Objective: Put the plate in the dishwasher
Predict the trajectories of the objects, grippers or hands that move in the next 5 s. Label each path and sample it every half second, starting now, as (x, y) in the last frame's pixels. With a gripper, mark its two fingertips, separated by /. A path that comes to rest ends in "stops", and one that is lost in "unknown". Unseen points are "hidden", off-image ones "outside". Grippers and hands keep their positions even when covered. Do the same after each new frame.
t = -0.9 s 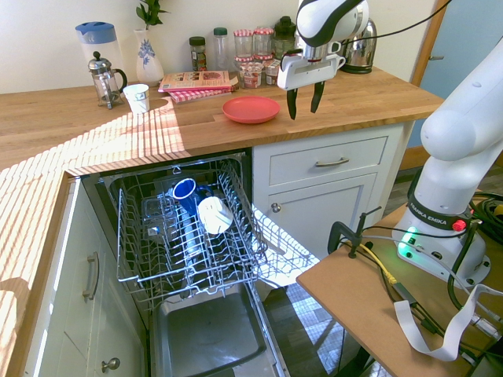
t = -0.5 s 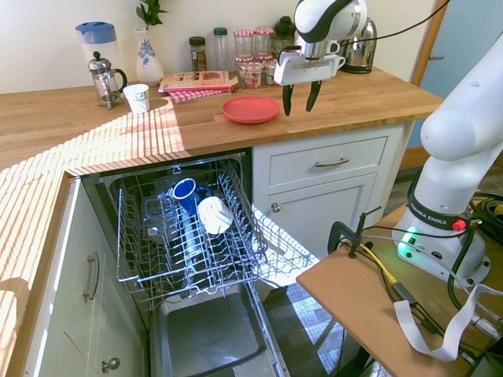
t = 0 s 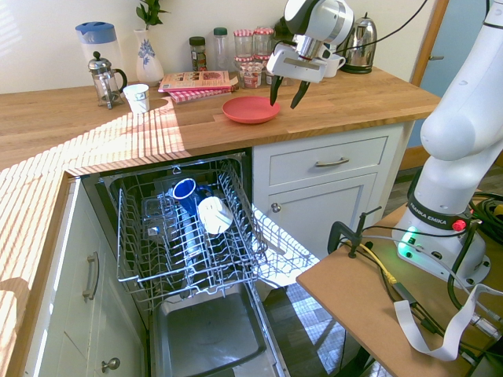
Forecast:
red plate: (251, 109) (251, 109) (250, 110) (249, 110) (244, 111) (205, 99) (162, 131) (146, 195) (155, 213) (164, 231) (165, 241)
gripper: (294, 106)/(274, 103) (286, 111)/(268, 105) (285, 112)/(269, 106) (280, 112)/(271, 109) (269, 106)/(269, 106) (226, 75)/(226, 75) (171, 90)/(171, 90) (131, 165)/(131, 165) (143, 181)/(143, 181) (139, 206)/(139, 206) (150, 219)/(150, 219)

